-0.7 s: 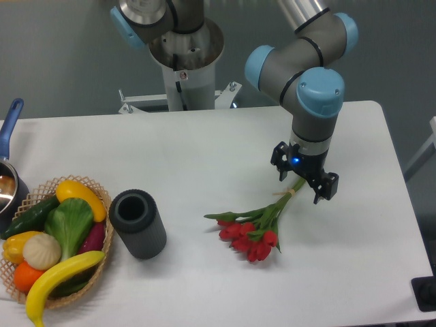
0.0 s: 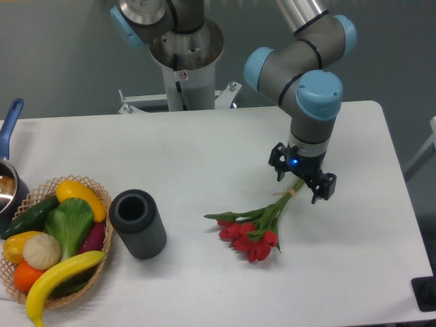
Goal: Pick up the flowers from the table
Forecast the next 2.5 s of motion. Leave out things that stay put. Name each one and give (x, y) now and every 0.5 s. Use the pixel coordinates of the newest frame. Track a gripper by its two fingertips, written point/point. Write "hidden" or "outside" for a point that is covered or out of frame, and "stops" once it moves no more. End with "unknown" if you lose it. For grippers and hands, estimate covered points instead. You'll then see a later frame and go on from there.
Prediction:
red tulip bouquet: (261, 221) (261, 221) (261, 221) (261, 221) (274, 217) (286, 214)
gripper: (315, 200)/(283, 179) (309, 201)/(278, 182) (282, 212)/(254, 191) (275, 217)/(260, 206) (273, 211)/(271, 210) (294, 204)/(294, 204)

